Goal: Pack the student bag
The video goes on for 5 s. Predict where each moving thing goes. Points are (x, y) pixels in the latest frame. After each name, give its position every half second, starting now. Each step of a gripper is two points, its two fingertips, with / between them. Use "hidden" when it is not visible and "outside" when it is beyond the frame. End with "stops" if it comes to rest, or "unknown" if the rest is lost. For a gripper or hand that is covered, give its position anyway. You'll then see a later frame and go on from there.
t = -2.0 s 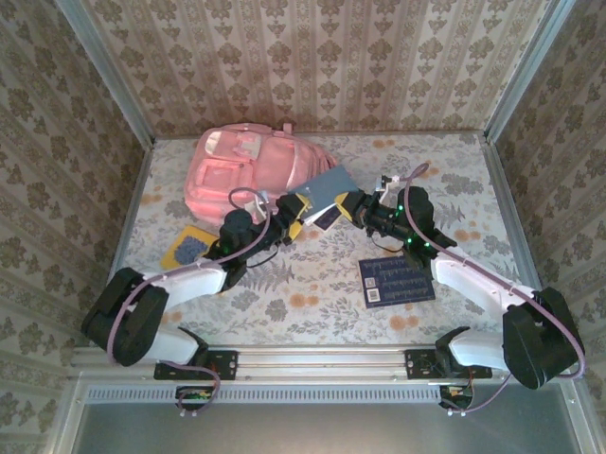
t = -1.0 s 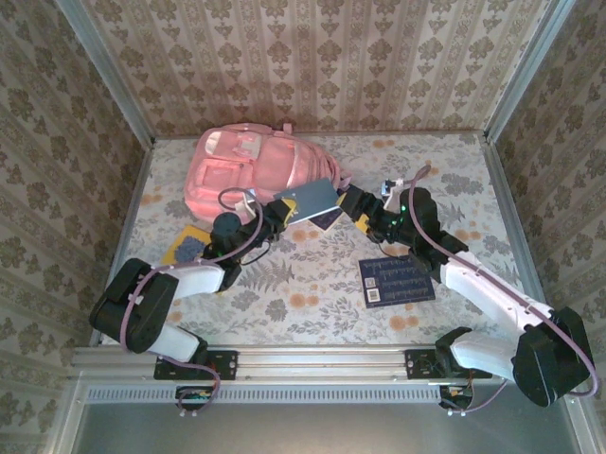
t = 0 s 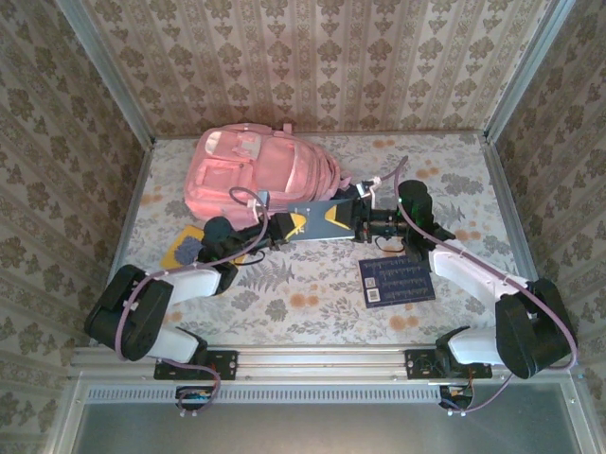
pink backpack: (262, 176) (262, 176) (262, 176) (262, 176) (262, 176) (262, 176) (262, 176) (271, 178) (284, 183) stops
grey-blue book: (320, 220) (336, 219) (358, 222) (366, 229) (368, 232) (369, 232) (371, 230) (366, 218) (345, 194) hidden hidden
robot's left gripper: (305, 221)/(304, 220) (309, 224)/(309, 221) (287, 179)/(297, 174) (286, 173)/(299, 169) (294, 173)/(303, 170) (300, 170)/(306, 168) (301, 172)/(301, 172) (282, 137)/(282, 137) (272, 136)/(272, 136) stops
robot's right gripper: (326, 216)/(329, 224) (327, 220)/(328, 222) (364, 220)/(366, 222) (367, 226)/(370, 228) (368, 230)/(371, 232) (368, 231)/(371, 233) (370, 229)/(372, 231) (376, 221)/(378, 223) (351, 193)/(354, 195) (307, 178)/(309, 180) (259, 175)/(273, 188)

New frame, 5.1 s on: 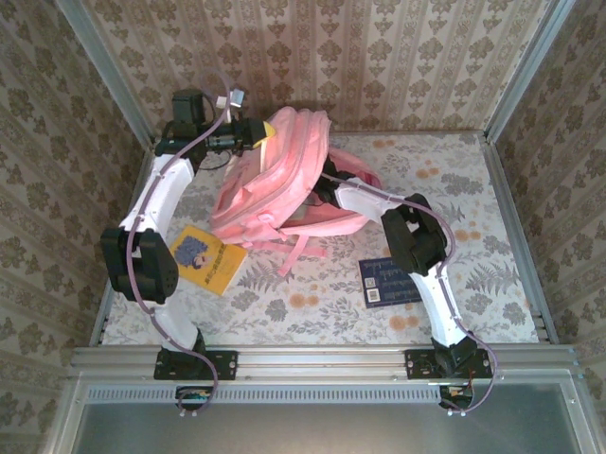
pink backpack: (288, 183) (285, 182) (287, 187) (289, 200) stops
navy book with yellow label: (397, 280) (397, 280) (397, 280) (397, 280) (396, 280) (382, 285) (359, 291) (347, 293) stops
robot's left gripper: (274, 132)/(274, 132) (264, 129)/(265, 129) (273, 140)/(280, 135) (294, 185)/(309, 183) (325, 265)/(343, 266) (316, 284)/(336, 282) (310, 291)/(329, 289) stops
robot's right gripper: (260, 174)/(275, 187) (289, 174)/(311, 188) (331, 172)/(357, 183) (384, 222)/(416, 234) (413, 248)/(437, 271) (388, 257)/(410, 277) (367, 279)/(389, 293) (366, 286)/(380, 294) (367, 287)/(386, 297) (375, 289)/(393, 297) (366, 287)/(377, 292)

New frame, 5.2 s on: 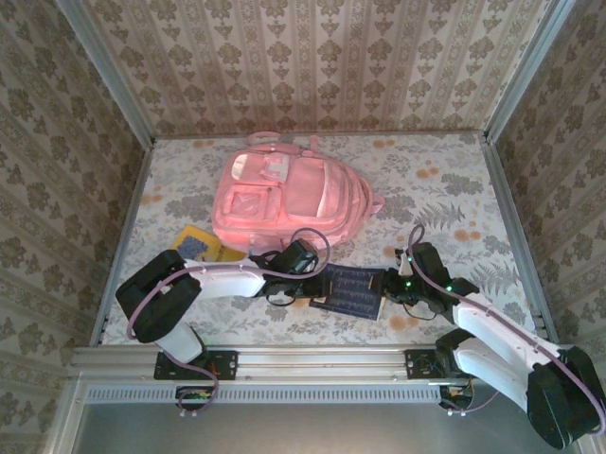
navy book with yellow label: (348, 291) (349, 288) (349, 285) (346, 276) (336, 257) (327, 238) (323, 215) (327, 190) (330, 187) (333, 184) (368, 191)
robot's left gripper: (314, 290)/(327, 290) (304, 282)/(326, 292) (319, 274)/(334, 302) (335, 282)/(341, 312) (339, 286)/(339, 286) (320, 254)/(322, 256) (314, 223)/(316, 223) (322, 202)/(323, 201) (324, 195)/(325, 194) (327, 196)/(327, 194) (307, 188)/(318, 181)
robot's right gripper: (370, 285)/(375, 287) (371, 281)/(373, 282) (367, 279)/(369, 280) (365, 276)/(367, 277) (366, 270)/(367, 271) (373, 241)/(392, 253) (369, 234)/(384, 247) (364, 201)/(366, 218) (357, 198)/(357, 216) (352, 191)/(351, 195) (380, 195)/(381, 197)

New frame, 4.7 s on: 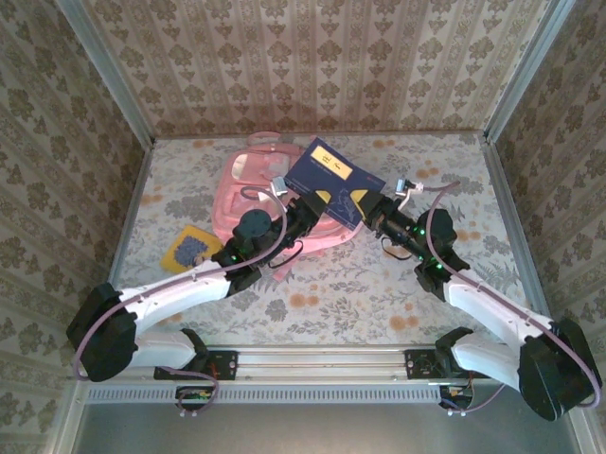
pink backpack: (291, 200) (291, 200) (291, 200) (291, 200) (291, 200) (291, 200) (291, 200) (294, 199) (304, 199) stops
navy book with yellow label: (334, 183) (390, 197) (405, 222) (403, 228) (401, 229) (400, 230) (399, 230) (398, 225) (400, 210) (361, 202) (332, 198)
robot's left gripper: (326, 196)/(327, 195) (306, 177)/(321, 172) (324, 187)/(338, 186) (325, 193)/(338, 192) (318, 193)/(331, 192) (321, 195)/(333, 194) (330, 191)/(338, 190) (332, 186)/(332, 186) (307, 152)/(307, 152) (303, 155)/(303, 155) (293, 151)/(293, 151)
robot's right gripper: (353, 194)/(353, 195) (402, 204)/(403, 206) (416, 227)/(418, 229) (414, 232)/(416, 234) (413, 233)/(414, 235) (411, 234)/(412, 236) (409, 235)/(411, 237) (411, 235)/(413, 237) (412, 214)/(414, 216) (367, 207)/(368, 208) (315, 195)/(317, 197)

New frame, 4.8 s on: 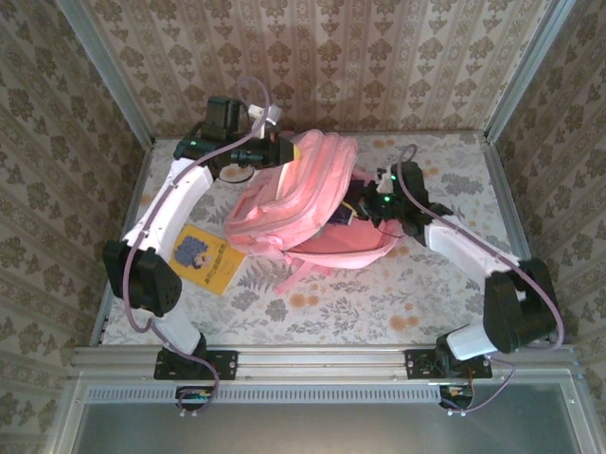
pink backpack: (309, 203) (302, 199) (296, 194) (283, 184) (249, 166) (251, 182) (250, 189) stops
navy book with yellow label: (338, 197) (322, 200) (306, 203) (291, 202) hidden hidden hidden hidden hidden hidden hidden
dark navy paperback: hidden hidden hidden hidden (333, 201) (333, 201) (333, 201) (333, 200) (333, 198) (334, 201) (336, 220)
robot's left gripper: (299, 154)/(299, 154) (285, 150)/(285, 150) (275, 142)/(275, 142) (255, 130)/(255, 130) (225, 120)/(225, 120) (249, 139)/(264, 136) (306, 175)/(314, 174) (318, 203)/(321, 203) (322, 214)/(322, 214) (317, 214)/(319, 213) (294, 214)/(309, 209)
robot's right gripper: (340, 200)/(342, 202) (285, 186)/(301, 200) (301, 185)/(323, 198) (323, 183)/(342, 191) (351, 184)/(367, 192) (347, 212)/(361, 221) (345, 208)/(356, 218) (342, 205)/(350, 214) (339, 200)/(346, 207) (338, 204)/(338, 204) (349, 227)/(349, 227)

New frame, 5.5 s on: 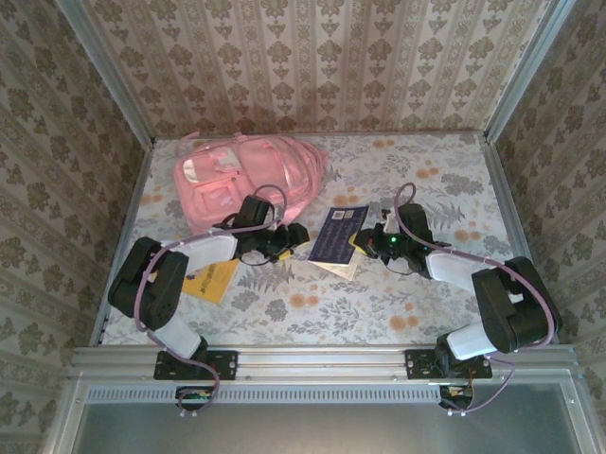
dark navy paperback: (339, 239) (337, 240) (338, 236) (334, 237) (328, 241) (321, 244) (318, 262) (324, 259) (331, 249) (353, 240) (378, 236)
robot's left gripper: (293, 251)/(309, 241) (316, 251)/(326, 240) (326, 238)/(327, 237) (315, 221)/(317, 221) (311, 231)/(313, 233) (300, 239)/(301, 242) (295, 260)/(295, 263) (300, 265)/(300, 269) (302, 265)/(302, 269) (271, 208)/(292, 223) (264, 167)/(282, 156)
robot's right gripper: (351, 241)/(351, 241) (347, 241)/(347, 241) (352, 244)/(362, 255) (371, 239)/(387, 248) (372, 239)/(393, 238) (363, 249)/(380, 237) (355, 262)/(367, 240) (345, 261)/(355, 236) (341, 265)/(342, 264) (376, 229)/(379, 228) (392, 235)/(394, 236)

